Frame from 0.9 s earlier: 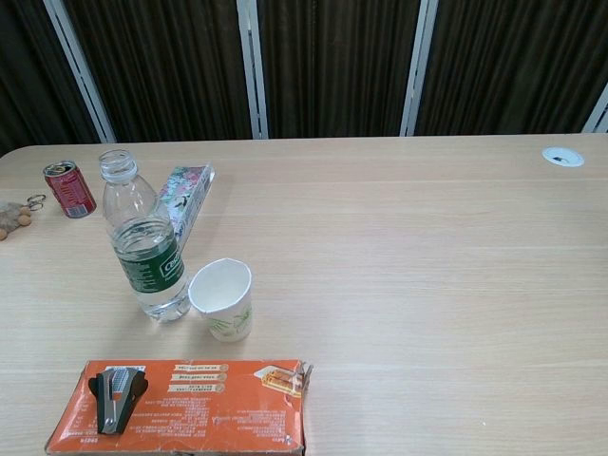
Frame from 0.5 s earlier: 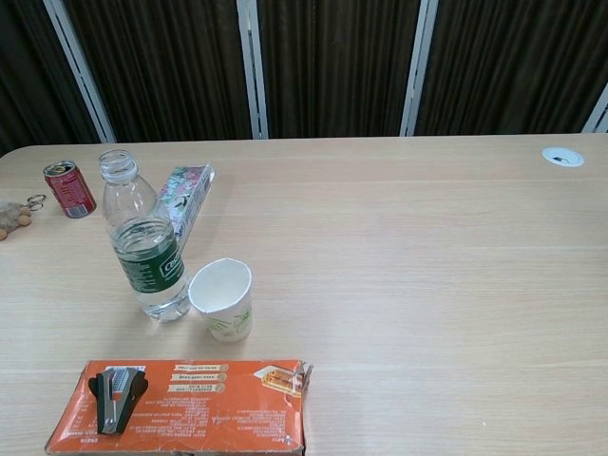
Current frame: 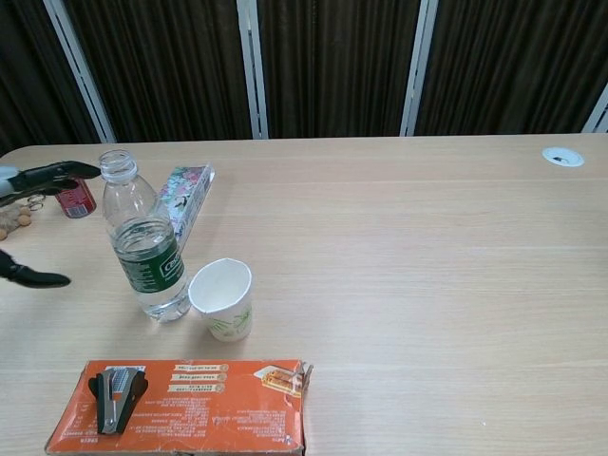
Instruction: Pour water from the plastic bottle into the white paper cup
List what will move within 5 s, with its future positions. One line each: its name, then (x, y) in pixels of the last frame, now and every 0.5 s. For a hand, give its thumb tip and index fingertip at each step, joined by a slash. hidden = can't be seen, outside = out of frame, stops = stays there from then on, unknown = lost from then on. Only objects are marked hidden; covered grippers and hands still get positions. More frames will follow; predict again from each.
clear plastic water bottle with green label: (145, 243) (145, 243) (146, 243) (154, 243) (144, 219) (116, 187) (121, 203) (134, 219) (148, 226) (144, 220) (140, 216)
left robot hand: (70, 281)/(100, 172) (131, 281)/(155, 184) (164, 284)/(184, 195) (182, 278)/(206, 213) (178, 238)/(183, 217) (143, 217)/(154, 186) (139, 235)/(159, 189) (145, 251)/(171, 196) (155, 255)/(185, 202) (148, 247)/(180, 196) (143, 244)/(176, 193)

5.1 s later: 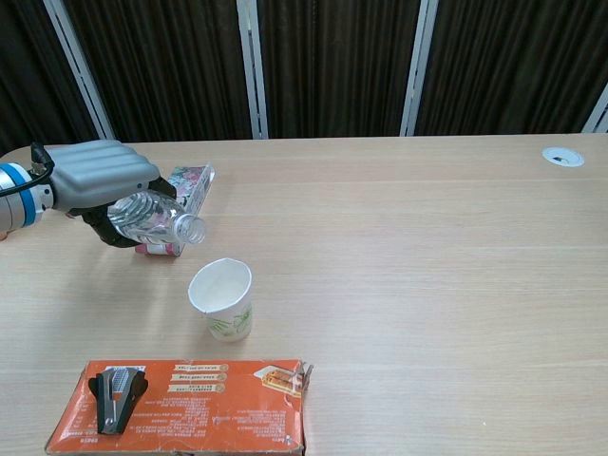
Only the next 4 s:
clear plastic water bottle with green label: (140, 216) (136, 214) (140, 216) (140, 213) (141, 198) (146, 186) (155, 202) (158, 219) (158, 225)
left robot hand: (143, 243)/(176, 193) (137, 240)/(174, 192) (139, 240)/(178, 193) (139, 240)/(177, 191) (158, 230)/(179, 181) (178, 211)/(184, 188) (188, 222)/(193, 196) (190, 240)/(200, 193) (170, 243)/(182, 166)

